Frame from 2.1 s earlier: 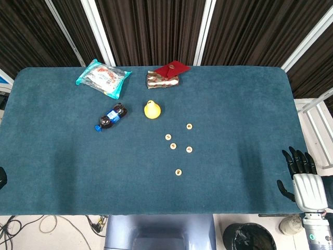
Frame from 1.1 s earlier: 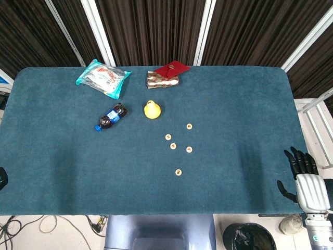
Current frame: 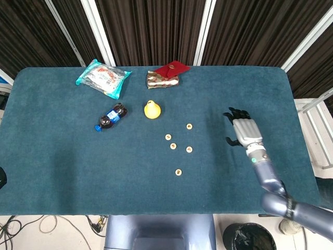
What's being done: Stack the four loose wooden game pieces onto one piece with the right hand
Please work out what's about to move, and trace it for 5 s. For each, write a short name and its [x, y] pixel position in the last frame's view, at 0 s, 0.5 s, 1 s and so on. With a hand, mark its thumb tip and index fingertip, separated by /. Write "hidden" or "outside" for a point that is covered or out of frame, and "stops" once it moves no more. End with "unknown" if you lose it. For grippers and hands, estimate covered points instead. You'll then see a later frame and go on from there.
round wooden game piece: [189, 127] [189, 127] [189, 127] [189, 127] [189, 127] [189, 127] [189, 127] [190, 127] [189, 127] [188, 128] [191, 149]
right robot hand: [227, 138]/[224, 114] [211, 133]/[210, 116] [200, 131]/[199, 117] [192, 130]/[192, 119] [190, 131]/[190, 121] [189, 130]/[189, 123] [189, 130]/[189, 123] [190, 130]/[190, 124] [189, 130]/[190, 123] [188, 132]/[187, 124] [192, 152]/[190, 145]

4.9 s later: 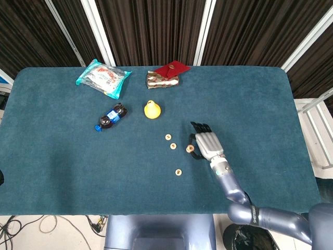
right robot hand: [191, 152]/[190, 144] [193, 156]/[191, 149] [190, 154]/[188, 146] [189, 153]/[188, 145] [189, 153]/[188, 145] [190, 153]/[189, 146] [190, 153]/[190, 145] [190, 153]/[190, 145] [190, 153]/[190, 145] [190, 153]/[189, 145] [182, 154]/[181, 143]

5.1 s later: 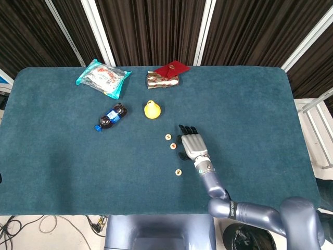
round wooden game piece: [173, 146] [173, 146] [173, 146] [173, 146] [173, 146] [173, 146] [175, 145] [185, 146] [191, 148] stops
right robot hand: [180, 154]/[179, 142] [176, 151]/[174, 140] [176, 151]/[174, 140] [176, 151]/[174, 141] [174, 150]/[173, 142] [174, 150]/[173, 142] [176, 149]/[174, 141] [185, 150]/[184, 142] [191, 152]/[190, 145] stops

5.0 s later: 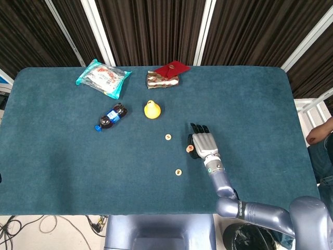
right robot hand: [191, 152]/[189, 144] [189, 153]/[188, 145] [190, 152]/[189, 145] [190, 153]/[189, 145] [190, 153]/[189, 145] [189, 153]/[188, 144] [185, 151]/[182, 140] [174, 148]/[172, 136] [171, 145]/[169, 133] [171, 143]/[170, 132] [170, 142]/[170, 133]

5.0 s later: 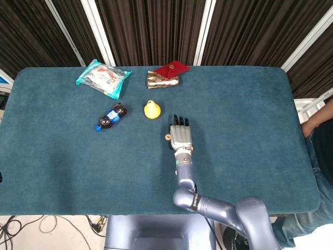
round wooden game piece: [168, 137] [168, 137] [168, 137] [168, 138] [169, 138] [173, 136] [186, 144] [192, 147] stops
right robot hand: [170, 142]/[170, 133] [169, 141]/[169, 133] [168, 141]/[169, 133] [168, 142]/[169, 134] [169, 141]/[170, 134] [174, 140]/[173, 132] [187, 147]/[186, 140] [192, 151]/[192, 144] stops

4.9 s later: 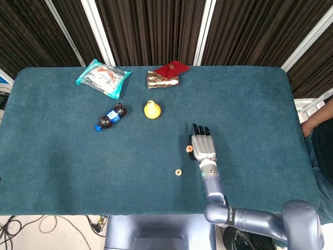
right robot hand: [190, 152]/[189, 145] [190, 152]/[189, 144] [189, 152]/[189, 143] [187, 157]/[184, 145] [182, 173]/[176, 158] [179, 176]/[171, 163] [178, 177]/[169, 165] [180, 176]/[173, 167] [181, 176]/[175, 168] stops

